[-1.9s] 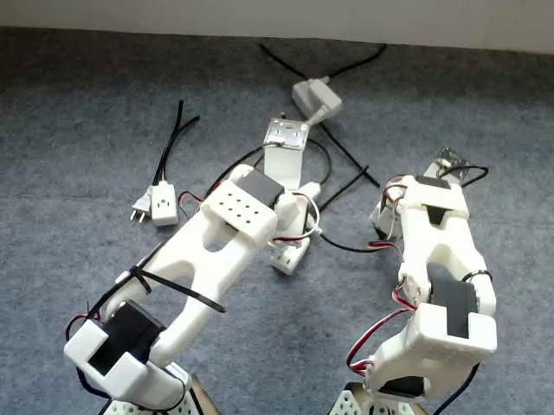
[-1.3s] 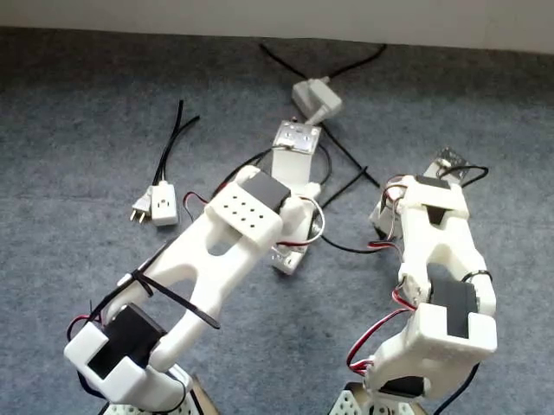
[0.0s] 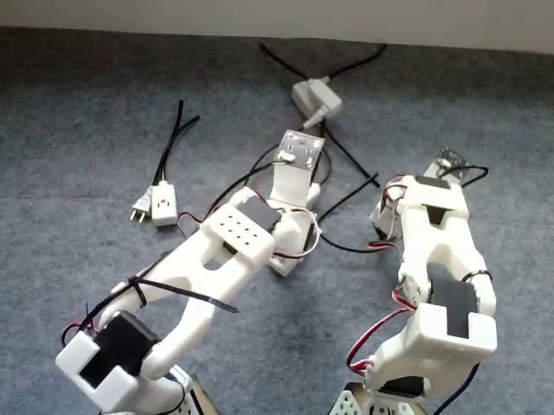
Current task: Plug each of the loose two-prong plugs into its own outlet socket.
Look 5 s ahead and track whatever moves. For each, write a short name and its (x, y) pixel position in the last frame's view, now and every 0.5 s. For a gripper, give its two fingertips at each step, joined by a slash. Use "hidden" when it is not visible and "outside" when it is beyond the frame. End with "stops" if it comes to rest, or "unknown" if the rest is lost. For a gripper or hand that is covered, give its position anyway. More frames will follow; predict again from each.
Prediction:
white two-prong plug with black cord: hidden (285, 239) (287, 234) hidden hidden hidden hidden hidden hidden (287, 220) (283, 229)
left gripper: (288, 235)/(304, 240) (280, 228)/(296, 233) (281, 228)/(296, 233) (278, 232)/(294, 237) (278, 233)/(294, 238) (279, 233)/(294, 238) (278, 232)/(294, 237) (278, 227)/(293, 232) (279, 220)/(295, 225) (283, 212)/(298, 217) (281, 215)/(296, 220)

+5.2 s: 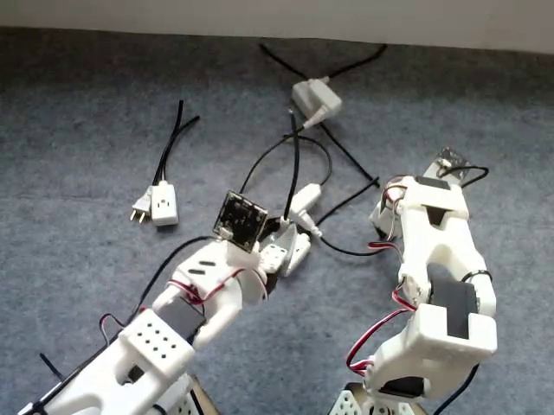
white two-prong plug with black cord: (281, 235) (287, 243) (287, 246) (293, 252) (283, 244) (280, 250) (280, 252) (282, 250) stops
left gripper: (280, 219)/(294, 224) (289, 225)/(303, 231) (287, 229)/(301, 234) (297, 234)/(309, 241) (284, 226)/(297, 232) (278, 236)/(290, 240) (280, 238)/(293, 242) (282, 235)/(295, 240) (282, 235)/(294, 240) (284, 232)/(296, 238) (286, 230)/(299, 236)

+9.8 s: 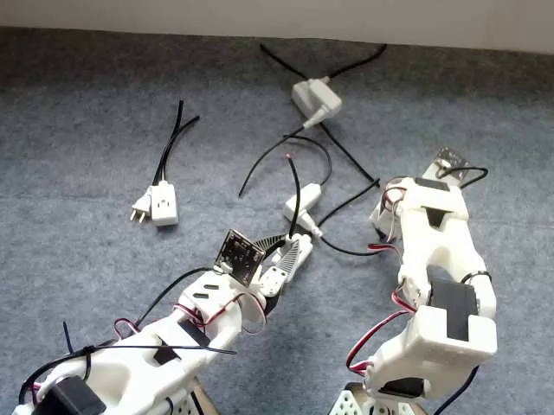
right gripper: (381, 238)/(390, 242) (381, 238)/(390, 242) (381, 238)/(390, 242) (381, 238)/(390, 242) (383, 238)/(392, 242) (390, 238)/(400, 242) (394, 236)/(403, 240) stops

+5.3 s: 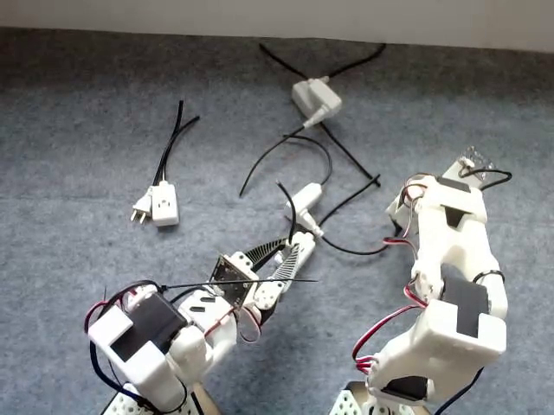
right gripper: (395, 236)/(404, 240) (395, 236)/(404, 240) (398, 229)/(408, 233) (391, 231)/(401, 233) (361, 263)/(371, 261) (333, 280)/(342, 276) (313, 276)/(322, 271) (302, 271)/(312, 265) (294, 267)/(304, 261) (307, 254)/(318, 249) (333, 233)/(345, 232)

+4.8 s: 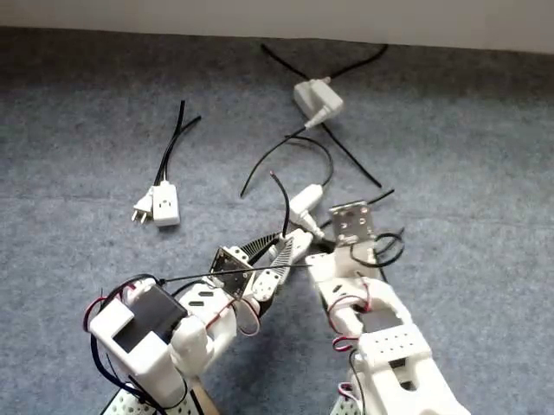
white two-prong plug with black cord: (280, 248) (280, 249) (283, 249) (280, 239) (274, 240) (267, 242) (266, 241) (255, 231) (254, 233) stops
white outlet socket with black cord: (291, 247) (291, 247) (292, 248) (289, 238) (281, 240) (274, 242) (272, 240) (264, 233) stops
white outlet socket with plug inserted: (304, 207) (304, 207) (304, 207) (306, 201) (300, 201) (294, 201) stops
left gripper: (280, 233)/(293, 238) (280, 234)/(293, 239) (284, 236)/(295, 241) (278, 224)/(291, 227) (271, 227)/(294, 237) (264, 229)/(298, 246) (257, 214)/(292, 228) (255, 210)/(263, 213) (256, 211)/(265, 215) (259, 214)/(267, 220) (248, 219)/(275, 239)
right gripper: (324, 242)/(335, 239) (348, 220)/(359, 220) (357, 236)/(368, 236) (368, 244)/(379, 245) stops

